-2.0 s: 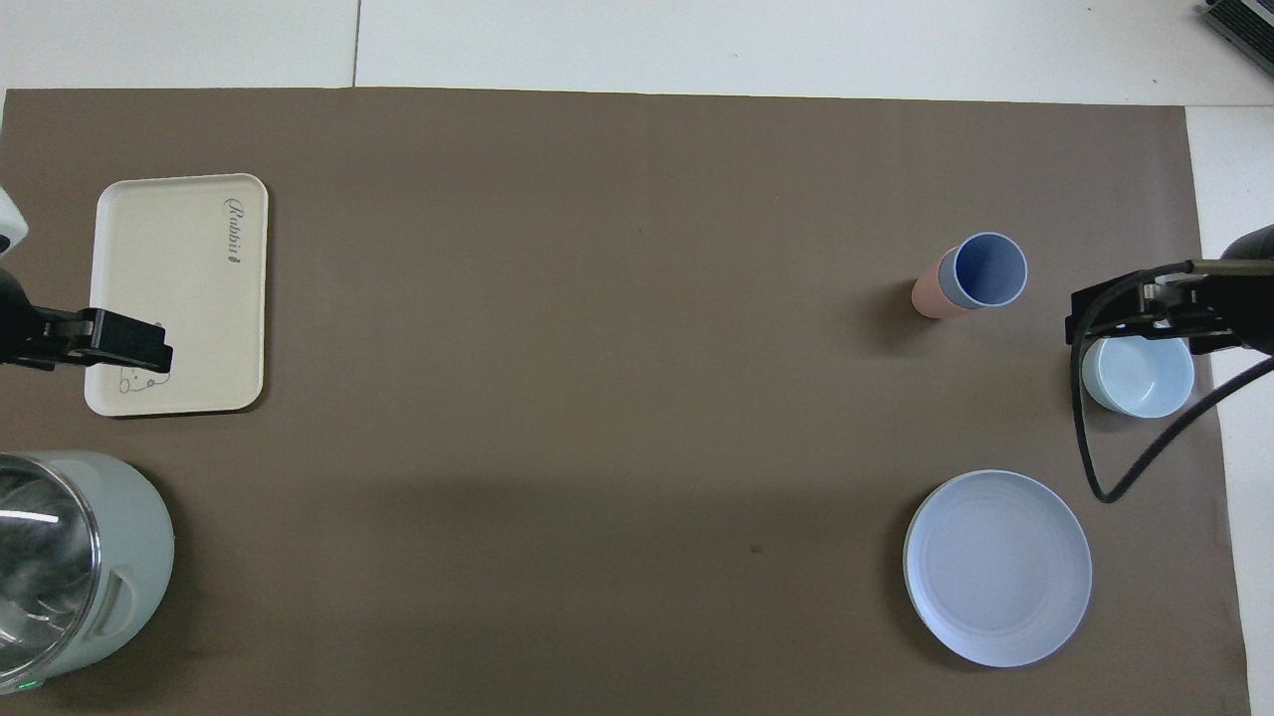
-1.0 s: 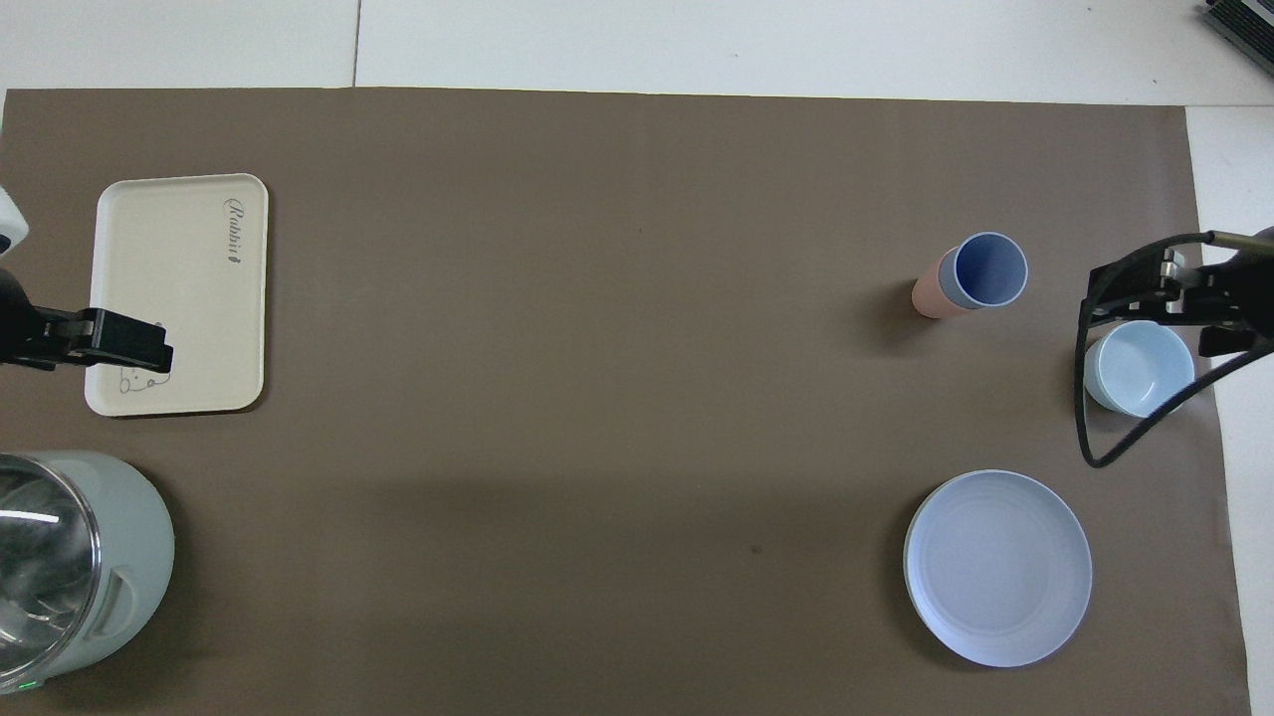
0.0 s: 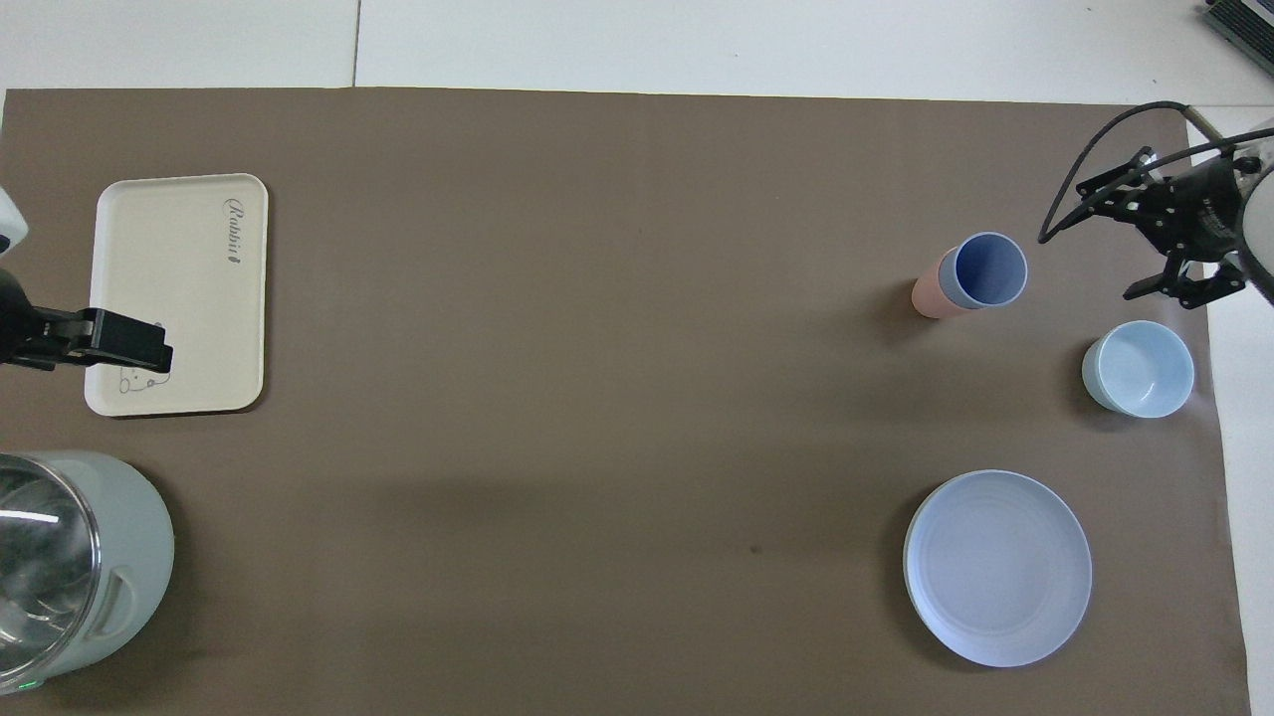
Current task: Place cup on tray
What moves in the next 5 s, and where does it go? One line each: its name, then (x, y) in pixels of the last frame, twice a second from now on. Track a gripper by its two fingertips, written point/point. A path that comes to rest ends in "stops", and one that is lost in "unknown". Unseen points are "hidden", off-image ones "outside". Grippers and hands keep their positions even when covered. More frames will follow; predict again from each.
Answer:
blue cup: (977, 274) (977, 274) (977, 274) (977, 274) (962, 276) (922, 279) (834, 281) (728, 286) (662, 284) (609, 282) (610, 280)
pink cup: (959, 280) (959, 280) (959, 280) (959, 280) (944, 282) (906, 285) (824, 289) (726, 292) (665, 290) (615, 290) (618, 289)
robot's left gripper: (160, 357)/(50, 356) (160, 357)/(50, 356) (160, 357)/(50, 356) (160, 357)/(50, 356) (160, 357)/(50, 356) (160, 357)/(50, 356) (161, 357)/(52, 356) (316, 334)/(210, 335) (532, 269)/(443, 302) (574, 279)/(498, 306) (579, 266)/(542, 282)
robot's right gripper: (1128, 288)/(1067, 223) (1075, 274)/(1035, 209) (1023, 280)/(994, 216) (984, 309)/(959, 247) (959, 315)/(940, 256) (924, 326)/(907, 271) (824, 326)/(803, 268) (713, 337)/(695, 274) (634, 329)/(627, 262) (624, 329)/(617, 261) (624, 329)/(618, 262)

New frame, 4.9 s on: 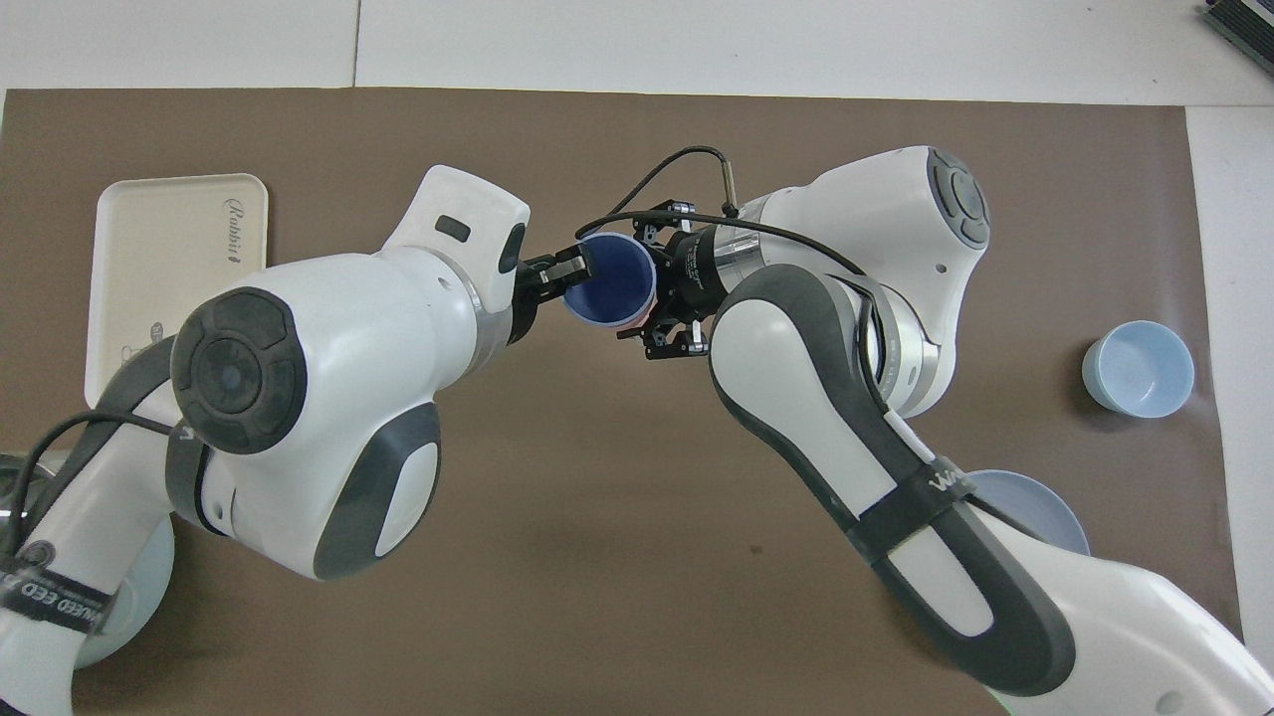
blue cup: (611, 282) (597, 265) (491, 246) (240, 230) (137, 259) (157, 281) (168, 289) stops
pink cup: (617, 290) (628, 279) (679, 270) (821, 261) (906, 275) (934, 276) (977, 273) stops
robot's left gripper: (582, 263)/(534, 283) (567, 269)/(561, 272) (449, 250)/(443, 254) (138, 242)/(133, 245) (65, 267)/(61, 269) (120, 289)/(114, 292) (116, 270)/(48, 291) (191, 308)/(92, 301) (258, 352)/(162, 338) (188, 323)/(78, 324) (126, 307)/(10, 308)
robot's right gripper: (624, 329)/(618, 262) (631, 321)/(626, 253) (668, 306)/(665, 240) (833, 304)/(834, 245) (907, 312)/(908, 258) (930, 309)/(933, 254) (978, 304)/(979, 237) (1047, 305)/(1020, 242) (1094, 320)/(1030, 278) (1093, 326)/(1005, 306) (1168, 320)/(1062, 308)

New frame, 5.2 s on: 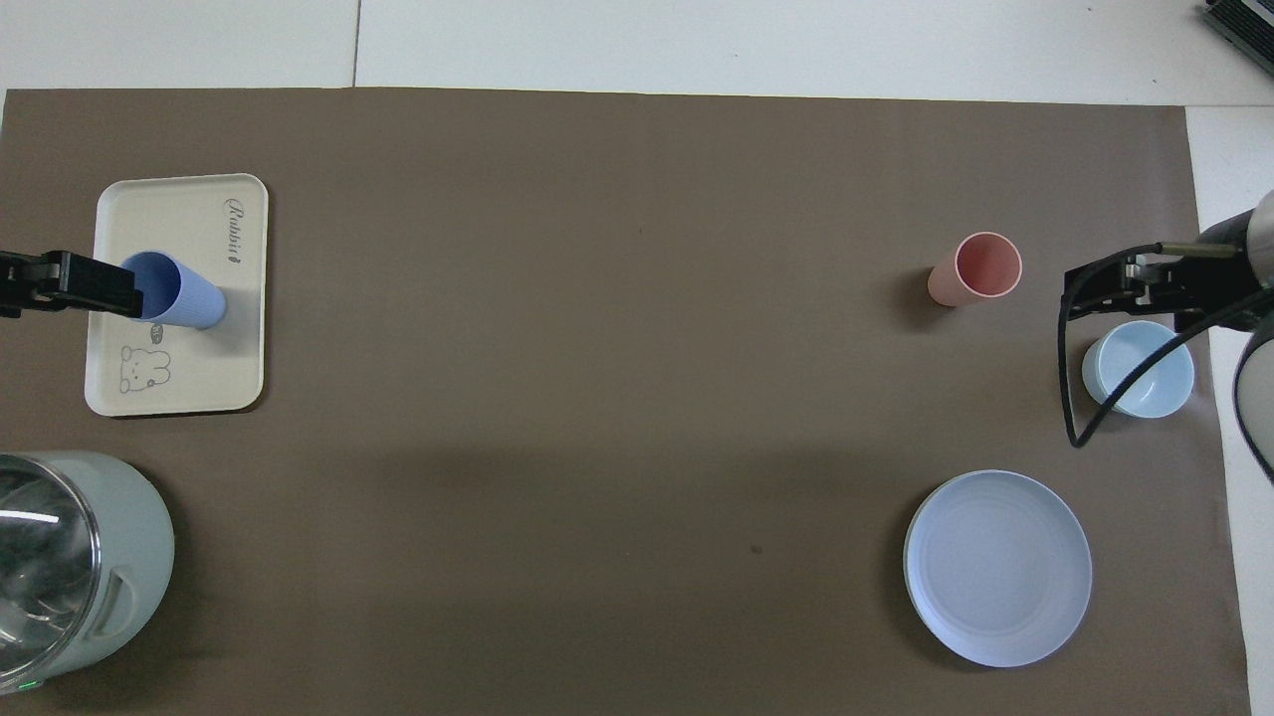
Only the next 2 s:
robot's left gripper: (134, 291)/(21, 290) (181, 298)/(71, 291) (197, 308)/(87, 304) (171, 306)/(60, 309) (169, 304)/(57, 310)
robot's right gripper: (1175, 316)/(1068, 305) (1152, 317)/(1045, 316) (1161, 338)/(1053, 336) (1171, 346)/(1061, 345) (1170, 346)/(1060, 345)

